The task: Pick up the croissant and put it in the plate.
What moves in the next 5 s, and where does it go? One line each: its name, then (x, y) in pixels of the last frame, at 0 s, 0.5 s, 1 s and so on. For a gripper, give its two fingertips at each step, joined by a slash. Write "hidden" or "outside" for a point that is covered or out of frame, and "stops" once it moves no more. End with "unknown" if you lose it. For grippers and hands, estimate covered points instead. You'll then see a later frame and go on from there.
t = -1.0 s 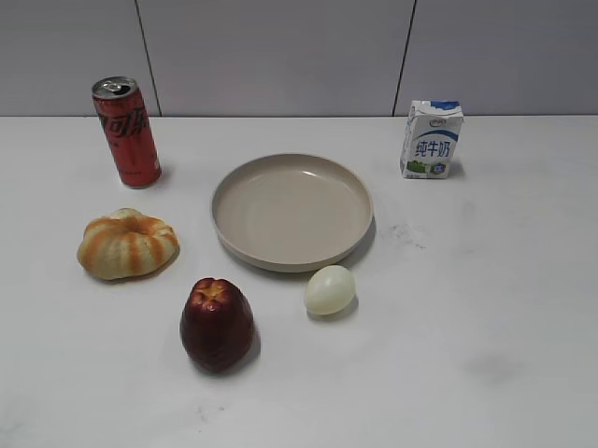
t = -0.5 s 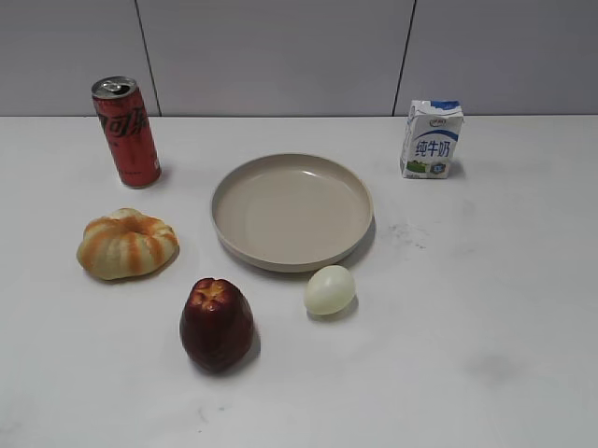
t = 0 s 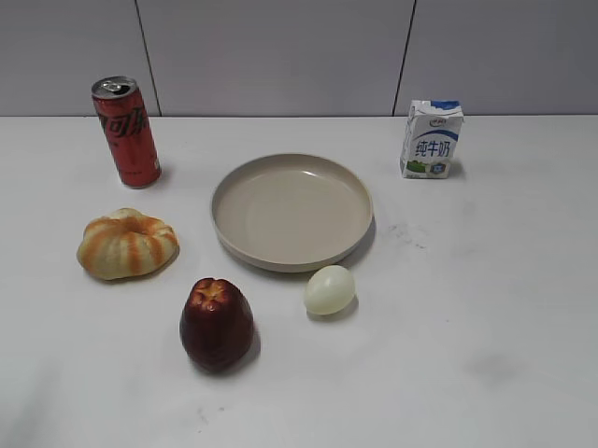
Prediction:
orange-striped croissant: (127, 244) (127, 244) (127, 244) (136, 240) (206, 213) (275, 185) (292, 199) (291, 208) stops
black robot gripper: outside (7, 201)/(48, 197) (65, 228)/(121, 224) (97, 239)/(124, 237) (168, 210)/(194, 209) (238, 182)/(264, 182) (249, 187)/(295, 187) (193, 110)/(252, 113) (84, 0)/(143, 4) outside outside

